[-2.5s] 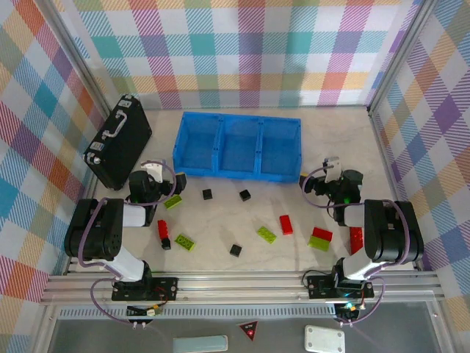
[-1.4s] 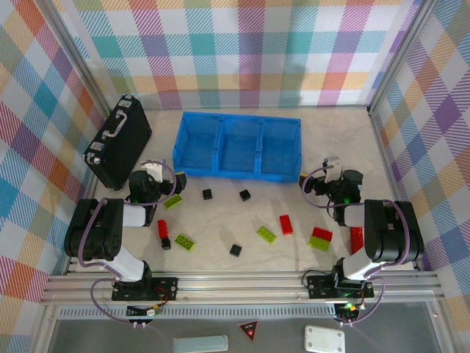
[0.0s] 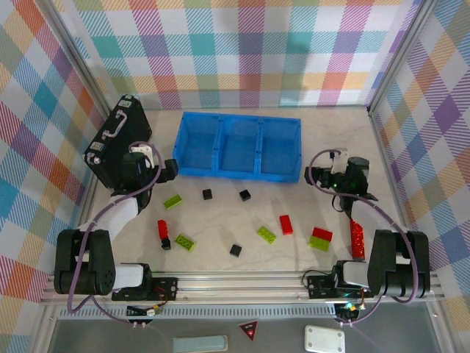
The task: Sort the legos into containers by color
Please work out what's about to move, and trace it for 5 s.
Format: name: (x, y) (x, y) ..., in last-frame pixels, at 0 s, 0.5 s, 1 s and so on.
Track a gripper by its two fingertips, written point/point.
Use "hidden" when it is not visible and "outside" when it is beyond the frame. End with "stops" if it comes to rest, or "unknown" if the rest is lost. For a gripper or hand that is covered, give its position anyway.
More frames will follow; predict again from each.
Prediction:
red lego brick: (322, 234) (322, 234) (322, 234) (322, 234) (322, 234) (320, 233) (317, 233) (318, 233) (318, 227) (312, 202) (303, 179)
robot's left gripper: (147, 166)/(172, 162) (142, 169)/(167, 163) (141, 171)/(168, 168) (142, 173)/(168, 171) (143, 174)/(169, 172) (145, 175)/(171, 173) (147, 176)/(172, 173) stops
robot's right gripper: (309, 168)/(331, 168) (311, 179)/(331, 187) (310, 199)/(333, 211) (315, 219)/(339, 235) (309, 223)/(332, 239) (305, 227)/(327, 239) (308, 230)/(326, 239) (309, 231)/(327, 238) (309, 224)/(326, 232) (303, 201)/(321, 207) (295, 180)/(313, 184)

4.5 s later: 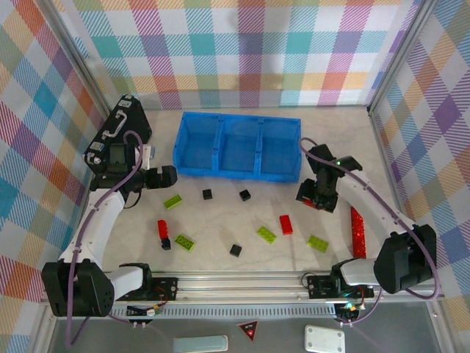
red lego brick: (312, 202) (303, 179) (289, 166) (280, 163) (282, 164) (284, 165) (286, 166) (285, 166) (284, 165) hidden hidden
robot's left gripper: (147, 177)/(172, 174) (148, 178)/(172, 176) (148, 179)/(173, 176) (149, 179)/(173, 177) (150, 180)/(174, 177) (150, 180)/(174, 178) (150, 180)/(174, 178) (150, 180)/(174, 178) (150, 180)/(174, 178) (149, 182)/(174, 179) (147, 191)/(171, 186)
robot's right gripper: (303, 201)/(321, 207) (295, 179)/(313, 184) (281, 167)/(298, 169) (272, 165)/(288, 166) (270, 171)/(285, 171) (273, 172)/(288, 171) (280, 168)/(295, 168) (276, 166)/(293, 166) (276, 159)/(294, 160) (279, 155)/(298, 155) (283, 177)/(302, 178)

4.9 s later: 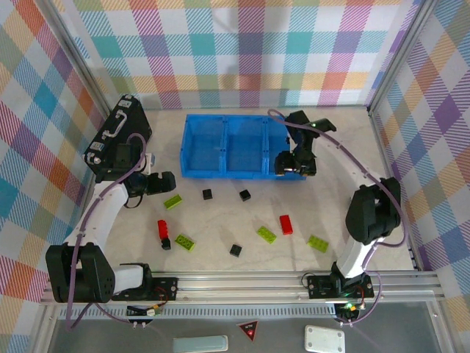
robot's left gripper: (146, 188)/(170, 184) (152, 207)/(176, 199) (158, 225)/(176, 217) (160, 239)/(174, 233) (159, 247)/(170, 242) (162, 246)/(169, 243) (164, 241)/(170, 238) (172, 221)/(178, 219) (189, 197)/(194, 197) (196, 177)/(202, 178) (197, 155)/(202, 156)
robot's right gripper: (282, 173)/(301, 174) (281, 185)/(299, 186) (277, 187)/(295, 188) (277, 187)/(295, 188) (277, 188)/(295, 188) (277, 188)/(295, 188) (278, 188)/(295, 188) (280, 189)/(297, 189) (286, 191)/(304, 191) (293, 200)/(312, 202) (296, 202)/(316, 204)

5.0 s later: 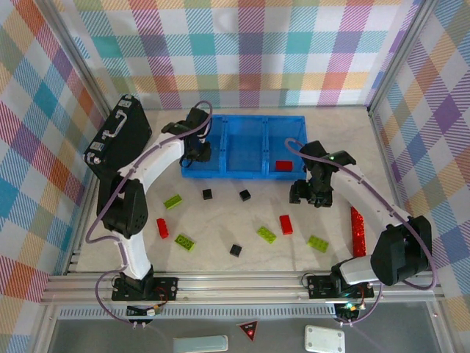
robot's left gripper: (197, 155)/(202, 156) (197, 147)/(201, 147) (201, 153)/(206, 154) (200, 156)/(208, 157) (196, 142)/(205, 142) (183, 155)/(194, 156) (177, 163)/(189, 165) stops
robot's right gripper: (296, 202)/(316, 204) (297, 203)/(317, 205) (297, 203)/(317, 205) (297, 202)/(316, 204) (296, 202)/(315, 204) (299, 212)/(319, 216) (303, 224)/(323, 231) (307, 230)/(327, 240) (306, 236)/(327, 247) (307, 237)/(328, 249) (306, 236)/(324, 246)

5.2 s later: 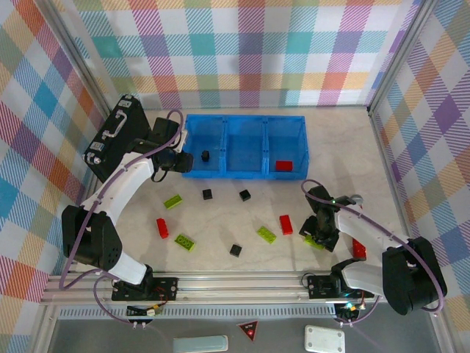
lime green lego brick: (314, 242) (311, 224) (303, 206) (274, 191) (255, 175) (246, 161) (241, 152) (242, 154) stops
robot's right gripper: (307, 236)/(323, 245) (308, 228)/(324, 236) (297, 203)/(314, 209) (265, 188)/(281, 191) (247, 171)/(263, 173) (240, 160)/(256, 161) (234, 148)/(249, 149) (236, 155)/(250, 155) (234, 154)/(251, 155) (234, 149)/(252, 148) (242, 149)/(260, 148)

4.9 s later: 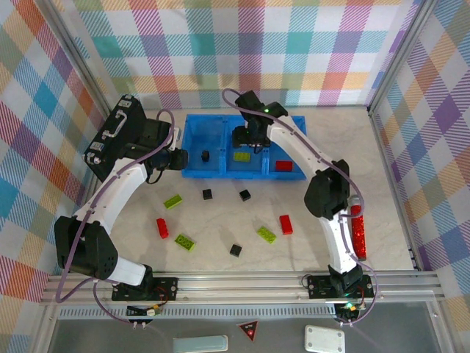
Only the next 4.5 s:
robot's right gripper: (239, 145)/(257, 144) (257, 171)/(276, 169) (267, 194)/(286, 192) (269, 203)/(287, 201) (270, 209)/(288, 207) (272, 214)/(289, 211) (278, 222)/(293, 220) (280, 226)/(291, 224) (279, 225)/(289, 224) (279, 222)/(289, 221)

